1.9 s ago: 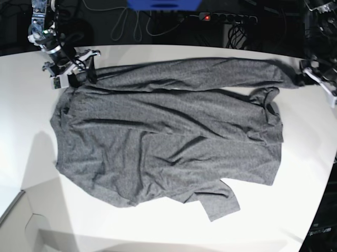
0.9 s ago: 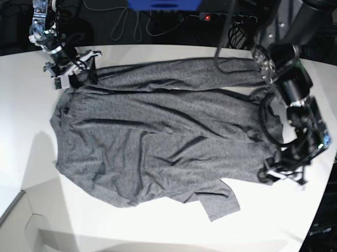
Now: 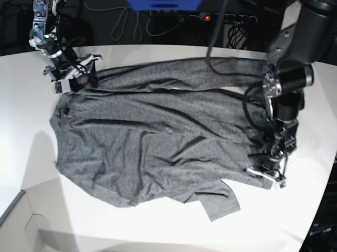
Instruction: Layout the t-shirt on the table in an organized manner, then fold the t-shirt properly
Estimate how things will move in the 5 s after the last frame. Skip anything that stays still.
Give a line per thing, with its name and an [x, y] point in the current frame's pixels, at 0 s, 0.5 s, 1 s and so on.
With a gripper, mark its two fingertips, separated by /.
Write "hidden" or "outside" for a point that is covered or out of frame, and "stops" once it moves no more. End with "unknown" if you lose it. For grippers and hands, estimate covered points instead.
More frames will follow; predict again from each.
grey long-sleeved t-shirt: [166, 131] [167, 131] [167, 131] [171, 131] [172, 131] [172, 131] [172, 131] [174, 133] stops
robot's left gripper: [256, 176]/[256, 176] [266, 202]/[266, 202] [269, 158]/[269, 158] [280, 171]/[280, 171] [280, 195]/[280, 196] [300, 145]/[299, 145] [287, 99]/[287, 99] [278, 102]/[277, 102] [280, 108]/[279, 108] [273, 85]/[258, 92] [271, 92]/[257, 99]
robot's right gripper: [95, 84]/[80, 87] [95, 84]/[80, 87] [95, 84]/[80, 87] [95, 84]/[79, 87] [95, 84]/[79, 87] [93, 98]/[77, 101] [122, 111]/[105, 116] [110, 138]/[95, 141] [89, 171]/[73, 171] [95, 140]/[77, 142] [95, 120]/[78, 122]

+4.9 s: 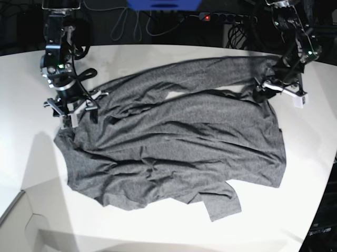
grey long-sleeved t-shirt: [175, 133] [175, 133] [174, 132] [172, 130] [172, 129] [172, 129] [172, 129] [172, 129] [168, 130] [163, 131] [162, 131]
robot's left gripper: [271, 92]/[256, 99] [273, 92]/[273, 92] [295, 105]/[295, 105] [294, 109]/[293, 109] [285, 91]/[285, 91] [306, 87]/[298, 94] [310, 79]/[302, 85] [312, 92]/[303, 98] [315, 126]/[306, 133] [310, 124]/[302, 131] [304, 85]/[295, 91]
robot's right gripper: [96, 122]/[78, 124] [95, 117]/[78, 119] [93, 111]/[77, 113] [82, 87]/[65, 91] [83, 91]/[66, 95] [85, 91]/[68, 95] [96, 122]/[78, 127] [93, 185]/[92, 186] [76, 174]/[75, 174] [58, 160]/[58, 160] [42, 148]/[41, 148]

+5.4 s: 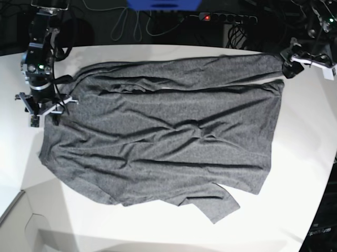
grey long-sleeved t-shirt: [161, 131] [160, 131] [160, 131] [160, 131] [159, 133] [158, 138] [157, 139] [157, 134] [156, 133] [156, 138] [158, 142]
robot's left gripper: [304, 64]/[287, 75] [284, 70]/[272, 77] [284, 80]/[283, 81] [285, 83]/[284, 83] [285, 83]/[284, 84] [283, 94]/[282, 94] [284, 95]/[282, 96] [282, 85]/[281, 85] [282, 83]/[281, 84] [281, 102]/[280, 103] [278, 108]/[277, 109]
robot's right gripper: [58, 123]/[46, 121] [58, 106]/[46, 105] [80, 82]/[63, 83] [104, 69]/[84, 72] [91, 72]/[89, 72] [73, 90]/[71, 90] [67, 85]/[65, 85] [74, 70]/[72, 71] [68, 65]/[66, 65] [67, 84]/[66, 84] [72, 107]/[70, 107]

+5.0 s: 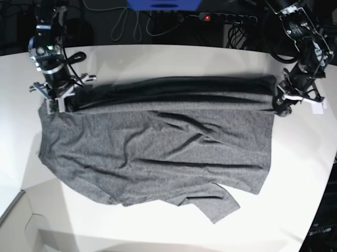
grey long-sleeved t-shirt: [158, 142] [158, 142] [158, 142] [158, 142] [158, 142] [158, 142] [158, 142] [158, 142] [158, 141] [159, 138] [159, 133]
robot's left gripper: [278, 108]/[277, 109] [275, 110]/[274, 111] [272, 98]/[265, 104] [281, 83]/[272, 90] [278, 85]/[269, 92] [262, 91]/[258, 94] [261, 91]/[261, 92] [261, 92]/[261, 93] [261, 92]/[261, 93] [275, 103]/[274, 104] [283, 99]/[282, 99]
robot's right gripper: [72, 107]/[70, 107] [76, 113]/[74, 113] [73, 107]/[72, 107] [80, 100]/[66, 102] [84, 97]/[70, 100] [86, 95]/[72, 97] [110, 91]/[93, 96] [113, 96]/[96, 100] [113, 95]/[99, 98] [104, 90]/[103, 90] [129, 55]/[128, 56]

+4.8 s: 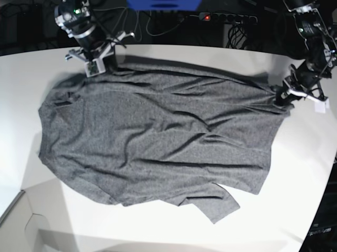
grey long-sleeved t-shirt: [159, 135] [160, 129] [161, 128] [160, 131] [158, 135] [156, 141] [155, 142] [156, 144] stops
robot's left gripper: [281, 103]/[280, 104] [294, 97]/[294, 97] [297, 97]/[297, 97] [298, 94]/[297, 94] [299, 115]/[299, 116] [287, 128]/[286, 129] [287, 143]/[286, 143] [278, 148]/[277, 149] [277, 155]/[276, 155] [279, 154]/[278, 155] [283, 151]/[271, 163]
robot's right gripper: [116, 69]/[114, 69] [129, 49]/[128, 50] [127, 49]/[126, 49] [121, 46]/[119, 47] [120, 66]/[119, 67] [117, 80]/[116, 81] [114, 95]/[113, 96] [114, 107]/[112, 108] [113, 118]/[112, 119] [117, 115]/[109, 117] [116, 110]/[107, 113]

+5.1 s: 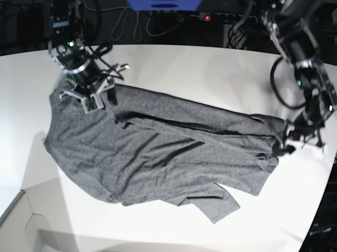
robot's left gripper: [288, 146]/[275, 157] [285, 129]/[273, 140] [278, 135]/[274, 139] [277, 136]/[276, 137] [276, 136]/[275, 137] [277, 136]/[276, 137] [277, 136]/[276, 137] [278, 138]/[277, 138] [279, 144]/[278, 145] stops
robot's right gripper: [116, 104]/[106, 107] [110, 94]/[100, 98] [96, 84]/[77, 87] [88, 77]/[70, 83] [100, 83]/[82, 89] [89, 86]/[88, 87] [79, 111]/[78, 111] [75, 114]/[74, 114] [55, 111]/[39, 116] [74, 85]/[58, 89] [65, 92]/[61, 92]

